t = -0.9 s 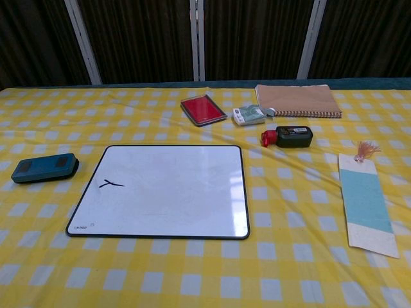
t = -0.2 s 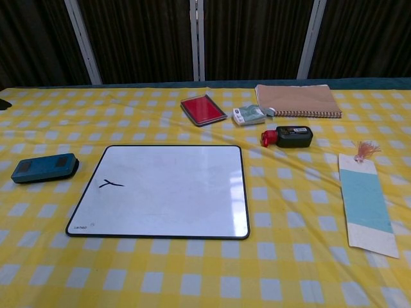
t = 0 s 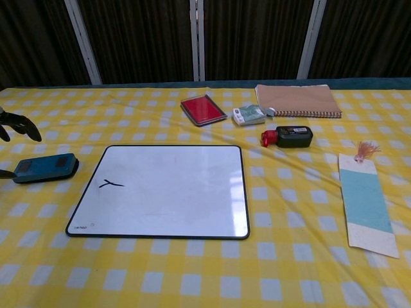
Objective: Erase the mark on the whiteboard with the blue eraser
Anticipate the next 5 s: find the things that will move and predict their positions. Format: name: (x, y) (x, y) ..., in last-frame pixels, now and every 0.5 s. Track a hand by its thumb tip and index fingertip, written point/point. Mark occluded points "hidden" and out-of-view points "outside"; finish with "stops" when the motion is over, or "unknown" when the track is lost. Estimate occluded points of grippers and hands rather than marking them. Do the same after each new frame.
blue whiteboard eraser: (46, 168) (46, 168) (45, 169) (78, 157) (116, 164) (127, 179) (129, 196) (116, 182) (114, 198) (109, 193) (106, 182)
five-fingered robot hand: (16, 176)/(40, 141) (33, 176)/(51, 152) (42, 180)/(53, 158) (74, 168)/(85, 145) (114, 174)/(125, 153) (122, 189)/(137, 167) (122, 208)/(141, 185) (110, 192)/(125, 171) (107, 209)/(125, 186) (103, 204)/(120, 181) (101, 191)/(115, 170)

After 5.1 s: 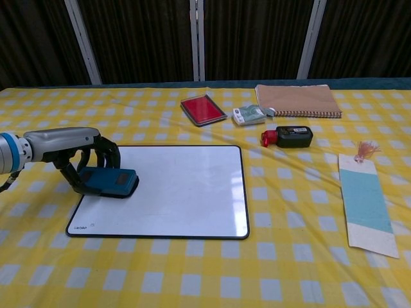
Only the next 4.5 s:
blue whiteboard eraser: (107, 182) (101, 203) (105, 178) (102, 196) (97, 202) (106, 180) (87, 151) (50, 156) (54, 165) (54, 165)
five-fingered robot hand: (101, 192)/(116, 171) (93, 215)/(112, 191) (101, 188)/(115, 166) (94, 206)/(113, 184) (89, 213)/(110, 190) (100, 189)/(117, 169) (83, 161)/(96, 141) (40, 163)/(60, 134) (9, 121)/(23, 55) outside

